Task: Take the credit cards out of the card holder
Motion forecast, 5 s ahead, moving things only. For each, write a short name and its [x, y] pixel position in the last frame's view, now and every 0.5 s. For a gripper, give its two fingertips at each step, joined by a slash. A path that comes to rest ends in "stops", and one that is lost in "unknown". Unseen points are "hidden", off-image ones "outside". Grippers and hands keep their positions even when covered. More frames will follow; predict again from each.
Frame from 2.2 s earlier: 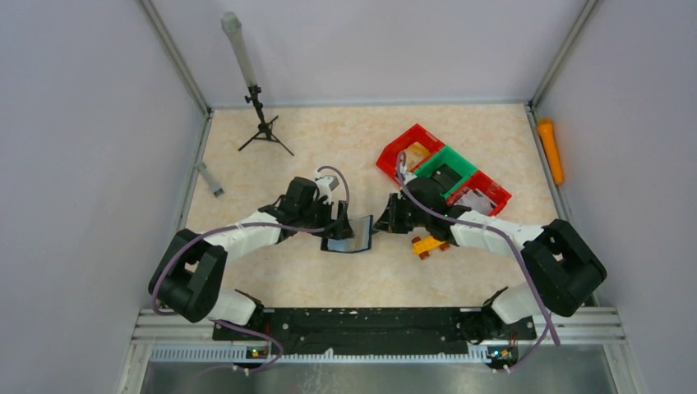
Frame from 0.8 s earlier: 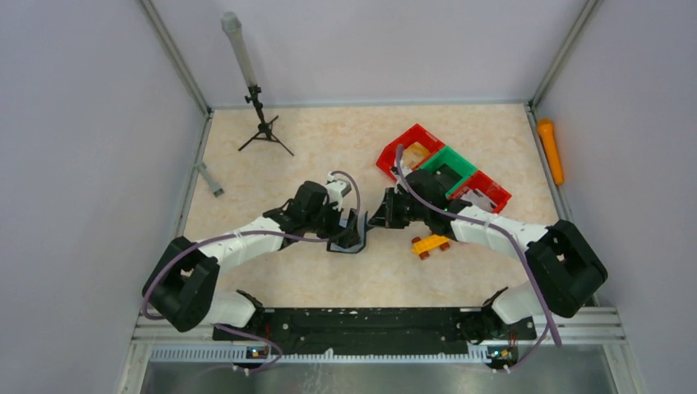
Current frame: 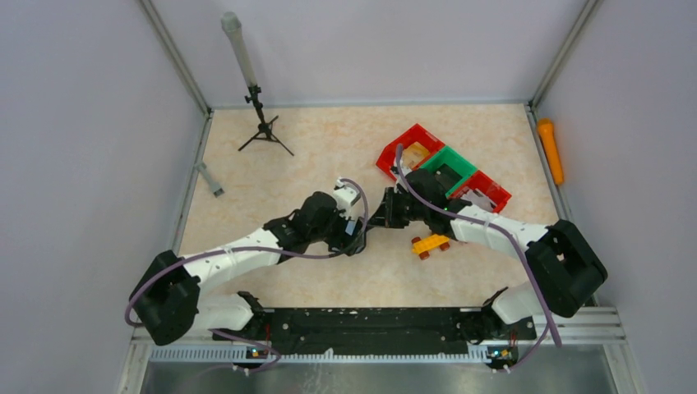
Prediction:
robot's left gripper: [338, 226]/[362, 242] [339, 233]/[360, 253] [340, 233]/[358, 250] [341, 237]/[352, 247] [340, 232]/[344, 235] [329, 230]/[342, 235] [331, 232]/[338, 234] [334, 231]/[339, 232] [335, 231]/[340, 232] [321, 231]/[334, 233] [312, 231]/[330, 231]
robot's right gripper: [369, 223]/[369, 223] [368, 223]/[369, 223] [369, 223]/[369, 223] [370, 222]/[371, 222] [371, 223]/[372, 223] [373, 229]/[376, 229] [371, 239]/[388, 241] [369, 235]/[383, 238] [380, 236]/[381, 237] [373, 234]/[391, 234] [377, 239]/[390, 240]

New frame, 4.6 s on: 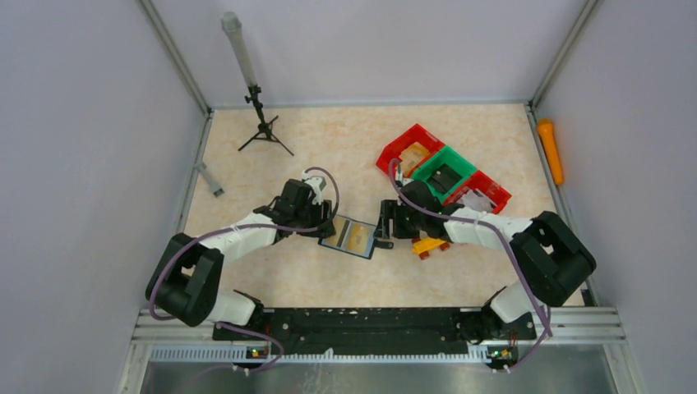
gold printed card: [358, 238] [358, 238] [358, 238] [352, 233] hidden hidden hidden hidden hidden [345, 231] [345, 231]
robot's left gripper: [319, 231]/[335, 232] [312, 230]/[330, 230] [312, 230]/[331, 229] [320, 225]/[341, 231] [335, 228]/[358, 247] [341, 228]/[361, 248] [346, 234]/[357, 244] [350, 237]/[353, 239] [342, 229]/[346, 231] [316, 219]/[332, 224] [297, 220]/[325, 221]
robot's right gripper: [375, 235]/[393, 235] [376, 239]/[388, 240] [381, 240]/[381, 240] [373, 230]/[373, 230] [368, 227]/[369, 227] [363, 227]/[363, 227] [363, 227]/[364, 228] [361, 223]/[372, 225] [364, 225]/[378, 227] [366, 242]/[374, 242] [369, 243]/[369, 243]

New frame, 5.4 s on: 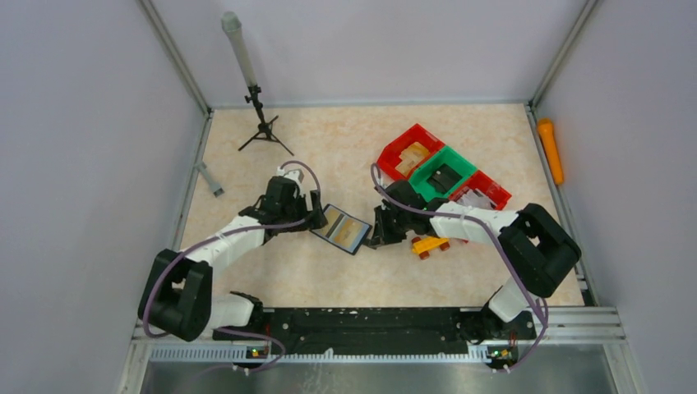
black card holder: [341, 229] [343, 230] [347, 230] [352, 229] [354, 226] [349, 225] [348, 224] [352, 209] [357, 194] [361, 194] [366, 198]
gold card with black stripe: [332, 223] [333, 225] [337, 227] [345, 228] [346, 224] [340, 223] [338, 221] [341, 208] [346, 194] [351, 194] [356, 198]
gold printed card: [347, 233] [351, 234] [355, 233] [362, 230] [362, 229] [356, 229] [355, 226] [360, 211] [367, 194] [372, 194] [377, 199]
robot's left gripper: [302, 225]/[326, 222] [314, 220]/[334, 217] [323, 225]/[340, 222] [331, 229]/[336, 228] [338, 222]/[341, 221] [337, 224]/[340, 223] [337, 227]/[337, 227] [343, 202]/[343, 201] [344, 198]/[344, 198] [352, 198]/[352, 198] [358, 205]/[358, 205]
robot's right gripper: [372, 245]/[372, 245] [376, 244]/[376, 244] [378, 243]/[378, 243] [379, 240]/[379, 239] [380, 238]/[380, 238] [380, 238]/[380, 238] [382, 226]/[389, 224] [361, 207]/[368, 204] [364, 200]/[370, 197] stops

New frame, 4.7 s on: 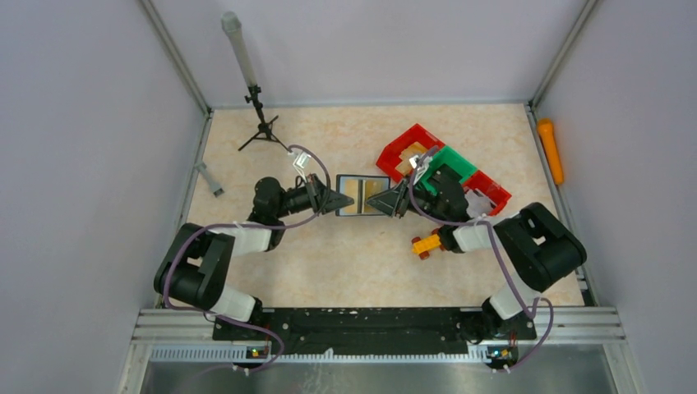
black card holder: [363, 196] [368, 200] [370, 201] [369, 199] [367, 198] [366, 199] [363, 198] [360, 198] [363, 200] [344, 192] [329, 195]
gold card with black stripe: [353, 196] [357, 200] [359, 201] [359, 199] [360, 201] [362, 202] [363, 202] [362, 202] [364, 204] [366, 198] [394, 162]
gold printed card: [374, 196] [379, 201] [381, 203] [380, 201] [378, 201] [377, 202] [374, 201] [370, 201] [373, 203] [354, 194] [338, 196]
robot's left gripper: [354, 200]/[354, 200] [359, 206]/[359, 206] [360, 205]/[360, 205] [358, 203]/[359, 203] [358, 202]/[359, 204] [354, 202]/[354, 202] [351, 202]/[351, 202] [352, 202]/[352, 202] [352, 203]/[352, 203] [334, 193]/[335, 193] [324, 197]/[324, 197]
robot's right gripper: [366, 200]/[368, 198] [367, 199]/[367, 199] [368, 199]/[368, 198] [368, 200]/[368, 199] [368, 201]/[368, 201] [368, 203]/[368, 203] [367, 203]/[368, 202] [367, 204]/[368, 201] [365, 208]/[365, 208] [371, 202]/[371, 202] [399, 161]/[399, 161]

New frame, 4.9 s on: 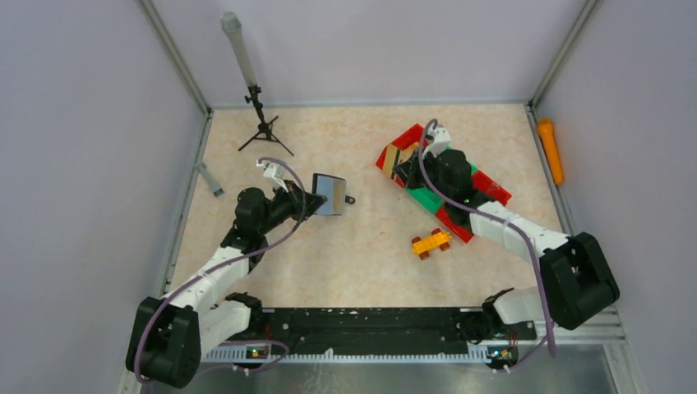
black card holder: [330, 195] [324, 194] [321, 194] [322, 194] [323, 195] [333, 196] [341, 193] [345, 185] [349, 178] [353, 176] [357, 175]
gold card with black stripe: [393, 161] [403, 169] hidden [414, 156] hidden hidden [413, 157] stops
gold printed card: [339, 196] [332, 195] [330, 195] [331, 195] [333, 196] [344, 197] [354, 194] [359, 187] [364, 179] [369, 177] [373, 176]
robot's left gripper: [325, 197]/[325, 197] [320, 197]/[321, 197] [319, 196]/[320, 196] [319, 196]/[320, 196] [320, 197]/[321, 197] [329, 197]/[330, 197] [334, 193]/[334, 193] [334, 185]/[334, 185] [338, 177]/[337, 177] [342, 173]/[342, 173] [345, 175]/[345, 175]
robot's right gripper: [394, 168]/[395, 168] [399, 144]/[399, 144] [417, 149]/[417, 149] [414, 151]/[414, 150] [408, 159]/[413, 151] [383, 178]/[402, 166] [378, 191]/[398, 187] [378, 190]/[391, 188] [379, 189]/[385, 189] [376, 189]/[383, 192] [378, 181]/[379, 183]

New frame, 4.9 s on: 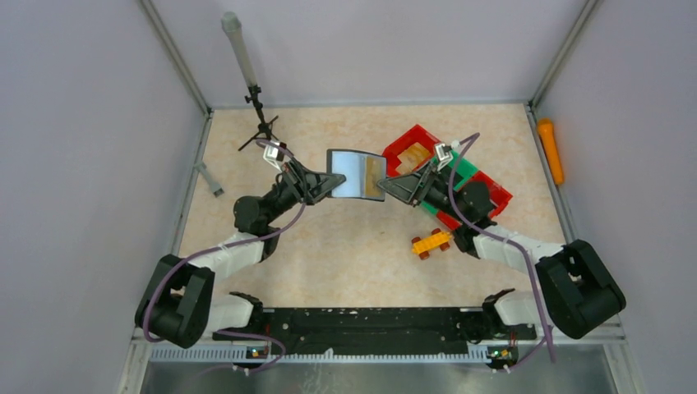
black card holder: [356, 175] [360, 175] [365, 175] [366, 176] [366, 180] [366, 186] [366, 193] [364, 198] [362, 196] stops
gold printed card: [372, 176] [376, 176] [379, 176] [379, 177] [379, 181] [378, 186] [377, 192] [375, 197] [373, 195] stops
robot's left gripper: [344, 175]/[344, 175] [346, 175]/[346, 175] [347, 176]/[347, 176] [347, 176]/[347, 176] [347, 176]/[347, 176] [349, 183]/[349, 182] [329, 183]/[340, 182] [349, 195]/[354, 196] [357, 191]/[362, 191] [361, 192]/[365, 192] [365, 187]/[366, 188]
robot's right gripper: [378, 181]/[379, 184] [382, 180]/[381, 180] [385, 181]/[385, 180] [390, 183]/[391, 183] [393, 185]/[394, 185] [394, 190]/[394, 190] [391, 197]/[392, 197] [387, 202]/[387, 202] [384, 199]/[384, 199] stops

